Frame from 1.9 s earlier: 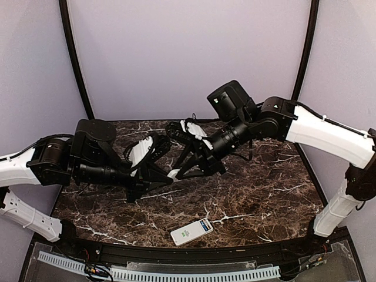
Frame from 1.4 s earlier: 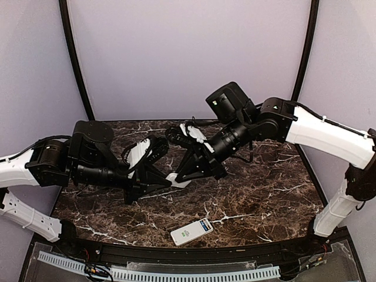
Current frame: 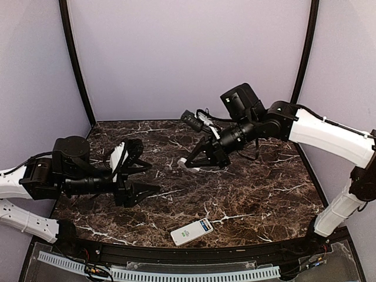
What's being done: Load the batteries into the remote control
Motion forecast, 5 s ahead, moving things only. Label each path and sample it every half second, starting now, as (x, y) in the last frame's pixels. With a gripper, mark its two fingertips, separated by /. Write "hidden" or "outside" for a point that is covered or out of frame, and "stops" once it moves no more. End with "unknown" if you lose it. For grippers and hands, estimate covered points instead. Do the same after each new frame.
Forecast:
white remote control: (192, 231) (192, 231) (192, 231) (192, 231) (192, 231) (192, 231) (193, 231) (196, 230) stops
white battery cover: (189, 165) (212, 192) (222, 212) (227, 208) (226, 209) (226, 210) (226, 211) (226, 213) (226, 213) (225, 215) (223, 216)
robot's left gripper: (152, 167)/(160, 188) (167, 196)/(177, 215) (170, 216)/(178, 235) (170, 218)/(178, 237) (173, 224)/(179, 244) (176, 226)/(182, 247) (179, 226)/(183, 240) (182, 224)/(186, 238) (183, 226)/(188, 240) stops
robot's right gripper: (186, 165)/(186, 165) (208, 189)/(209, 189) (219, 208)/(220, 208) (226, 202)/(228, 203) (230, 203)/(234, 205) (225, 203)/(229, 204) (224, 205)/(229, 205) (224, 208)/(229, 208) (231, 211)/(237, 212) (227, 211)/(232, 211) (226, 215)/(231, 216)

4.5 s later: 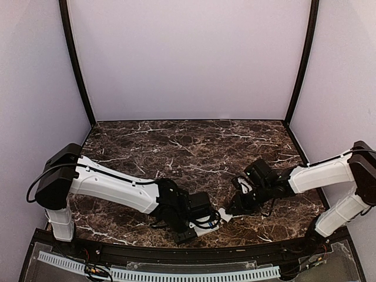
white battery cover: (225, 215) (223, 216) (222, 216) (222, 216) (222, 216) (222, 216) (222, 216) (222, 217) (220, 218) (215, 221) (215, 223)
robot's left gripper: (184, 227)/(189, 241) (184, 227)/(190, 241) (185, 226)/(191, 240) (182, 226)/(187, 241) (177, 222)/(183, 240) (172, 224)/(178, 242) (172, 224)/(179, 242) (172, 224)/(179, 242) (172, 223)/(179, 241) (169, 221)/(176, 239) (167, 218)/(175, 235)
robot's right gripper: (226, 212)/(231, 213) (226, 215)/(230, 216) (225, 217)/(230, 217) (215, 188)/(222, 176) (229, 220)/(222, 197) (226, 226)/(217, 208) (225, 224)/(217, 209) (224, 223)/(218, 211) (222, 223)/(217, 211) (216, 229)/(211, 216) (215, 231)/(210, 218)

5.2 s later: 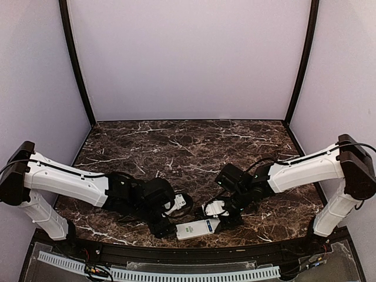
robot's left gripper: (167, 214)/(175, 232) (167, 214)/(175, 232) (167, 214)/(176, 232) (167, 215)/(176, 233) (167, 216)/(176, 233) (168, 216)/(176, 234) (167, 209)/(180, 223) (159, 225)/(172, 232) (156, 225)/(169, 231) (160, 227)/(173, 232) (161, 230)/(173, 235)
robot's right gripper: (216, 232)/(211, 220) (215, 231)/(211, 219) (215, 232)/(211, 219) (214, 232)/(210, 219) (214, 235)/(209, 219) (213, 231)/(207, 206) (222, 155)/(234, 137) (227, 191)/(235, 190) (219, 216)/(227, 215) (219, 224)/(221, 224) (217, 222)/(217, 222)

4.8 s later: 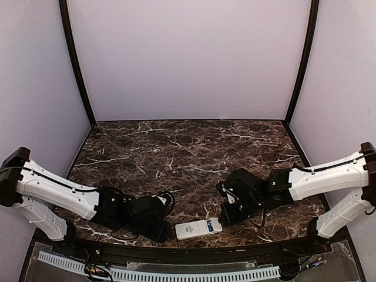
white battery cover: (216, 225) (216, 225) (213, 226) (213, 226) (212, 226) (212, 226) (212, 226) (207, 227) stops
robot's left gripper: (160, 229)/(172, 234) (161, 231)/(173, 236) (161, 231)/(173, 236) (160, 231)/(172, 236) (160, 231)/(172, 236) (164, 234)/(167, 235) (167, 235)/(167, 235) (171, 235)/(171, 235) (170, 235)/(171, 235) (146, 214)/(161, 221) (120, 174)/(142, 179)
robot's right gripper: (219, 221)/(219, 221) (217, 223)/(217, 223) (212, 225)/(212, 225) (207, 227)/(207, 227) (206, 220)/(206, 220) (234, 226)/(234, 226) (229, 223)/(229, 223) (216, 228)/(216, 228) (218, 228)/(218, 228) (201, 210)/(219, 192) (175, 238)/(174, 213)

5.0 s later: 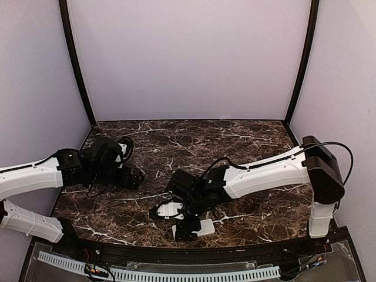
white remote control: (193, 230) (194, 229) (193, 221) (185, 161) (180, 139) (178, 132) (179, 128) (178, 135) (170, 174) (167, 180) (168, 182)
white battery cover: (208, 227) (208, 227) (207, 223) (195, 178) (186, 160) (183, 154) (183, 150) (182, 153) hidden hidden hidden
robot's left gripper: (121, 173)/(143, 178) (124, 169)/(144, 171) (122, 165)/(141, 167) (143, 154)/(157, 164) (168, 130)/(167, 148) (179, 132)/(180, 143) (182, 131)/(182, 138) (175, 135)/(182, 138) (163, 177)/(176, 178) (161, 183)/(174, 183) (157, 183)/(180, 183)
robot's right gripper: (177, 240)/(175, 216) (176, 239)/(175, 223) (175, 231)/(176, 219) (171, 143)/(175, 137) (170, 118)/(171, 112) (171, 108)/(171, 103) (171, 107)/(171, 102) (176, 106)/(187, 102) (199, 125)/(220, 126) (202, 134)/(223, 135) (203, 134)/(225, 135)

